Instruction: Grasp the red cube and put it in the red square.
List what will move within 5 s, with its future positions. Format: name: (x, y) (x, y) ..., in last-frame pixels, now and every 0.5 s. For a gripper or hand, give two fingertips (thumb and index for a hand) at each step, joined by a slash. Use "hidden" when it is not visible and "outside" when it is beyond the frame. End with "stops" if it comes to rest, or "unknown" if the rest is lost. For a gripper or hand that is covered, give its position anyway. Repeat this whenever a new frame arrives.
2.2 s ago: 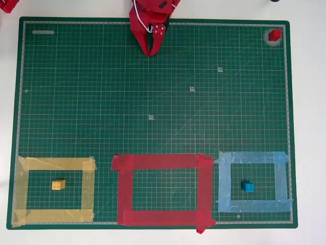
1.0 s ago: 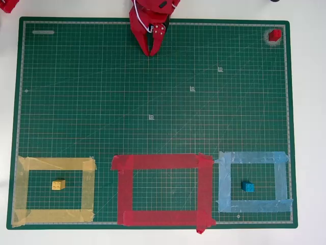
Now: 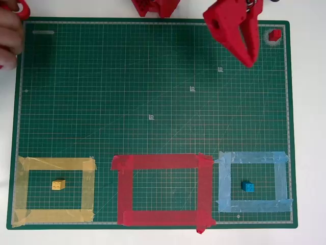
human hand: (1, 15)/(17, 9) (32, 5)/(55, 3) (52, 4)/(77, 8) (60, 4)/(86, 8) (62, 8)/(86, 4) (65, 11)/(87, 1) (71, 17)/(96, 4) (76, 21)/(101, 5) (78, 21)/(101, 5) (77, 19)/(101, 4) (76, 20)/(100, 7)
gripper: (249, 66)/(249, 66) (291, 27)/(291, 27) (276, 31)/(277, 30) (281, 28)/(283, 22) (273, 30)/(276, 21) (279, 32)/(283, 17) (283, 38)/(287, 24) (279, 42)/(283, 29) (278, 43)/(283, 29) (279, 40)/(283, 27) (279, 40)/(280, 34)

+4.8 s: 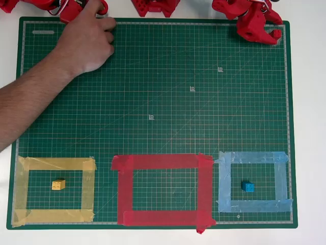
red cube: (276, 35) (276, 37) (266, 127) (168, 172) (147, 183) (159, 185) (161, 188) (162, 185) stops
human hand: (77, 19)/(101, 5) (74, 21)/(99, 11) outside outside outside outside outside outside outside outside outside
gripper: (279, 40)/(283, 27) (278, 40)/(279, 36) (263, 134)/(267, 131) (127, 187)/(132, 188) (144, 182)/(148, 183) (156, 192)/(161, 192) (160, 190)/(165, 191) (160, 189)/(165, 189) (160, 187)/(165, 186) (160, 186)/(168, 186) (159, 170)/(167, 170)

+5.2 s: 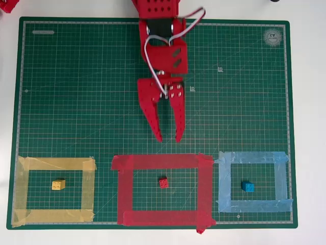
gripper: (163, 143)/(173, 143) (160, 95)/(161, 95) (150, 74)/(151, 74) (150, 61)/(151, 61) (149, 57)/(150, 57) stops

